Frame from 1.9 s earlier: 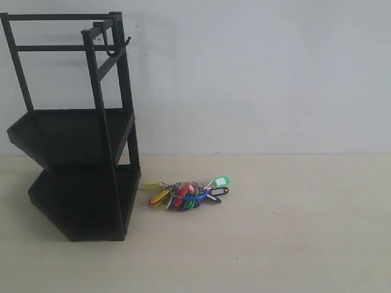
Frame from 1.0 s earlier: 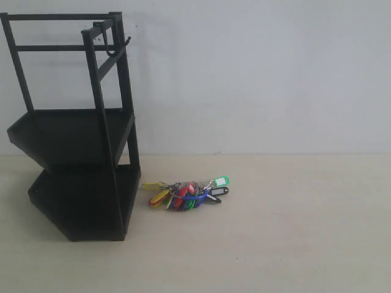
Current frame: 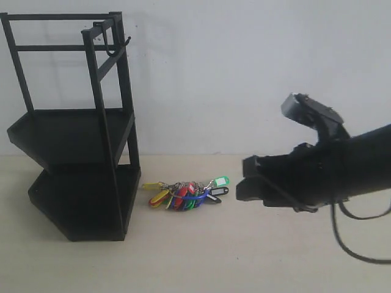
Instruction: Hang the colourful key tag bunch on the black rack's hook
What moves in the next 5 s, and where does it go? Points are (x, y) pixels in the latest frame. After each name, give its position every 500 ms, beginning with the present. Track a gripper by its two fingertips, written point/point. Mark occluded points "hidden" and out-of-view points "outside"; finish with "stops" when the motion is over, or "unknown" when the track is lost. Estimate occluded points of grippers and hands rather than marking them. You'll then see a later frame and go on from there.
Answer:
colourful key tag bunch: (186, 195) (186, 195) (186, 195) (186, 195) (186, 195) (185, 195) (184, 195) (182, 195) (176, 192) (176, 157) (211, 152)
robot's right gripper: (237, 195)/(264, 200) (189, 185)/(207, 202) (192, 177)/(205, 198) (200, 185)/(212, 206) (198, 188)/(209, 209) (195, 185)/(205, 206) (196, 190)/(202, 201) (192, 188)/(200, 203) (197, 187)/(198, 189) (191, 133)/(193, 133) (234, 124)/(237, 123)

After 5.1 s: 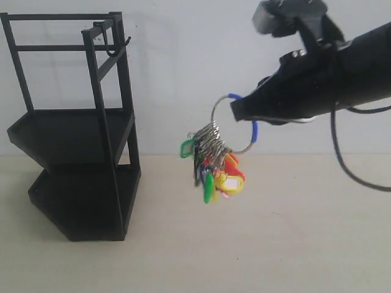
colourful key tag bunch: (218, 151) (211, 148) (205, 145) (196, 137) (183, 124) (156, 99) (139, 84) (126, 93) (123, 93) (125, 109) (123, 107)
robot's right gripper: (242, 111)/(245, 110) (250, 109)/(253, 108) (226, 98)/(229, 96) (216, 92)/(219, 91) (199, 76)/(203, 75) (167, 58)/(170, 57) (148, 43)/(151, 42) (135, 50)/(137, 49) (119, 53)/(122, 52) (104, 55)/(135, 41) (111, 51)/(143, 36)

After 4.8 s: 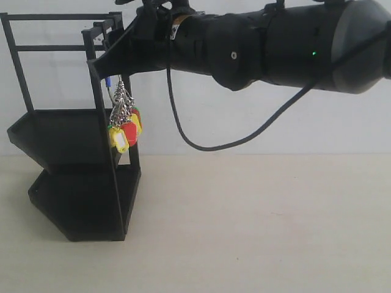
robot's right gripper: (104, 47)/(136, 33) (138, 73)/(161, 63) (229, 228)/(230, 228) outside outside (281, 283)/(281, 282) (376, 137)/(376, 137) outside stops

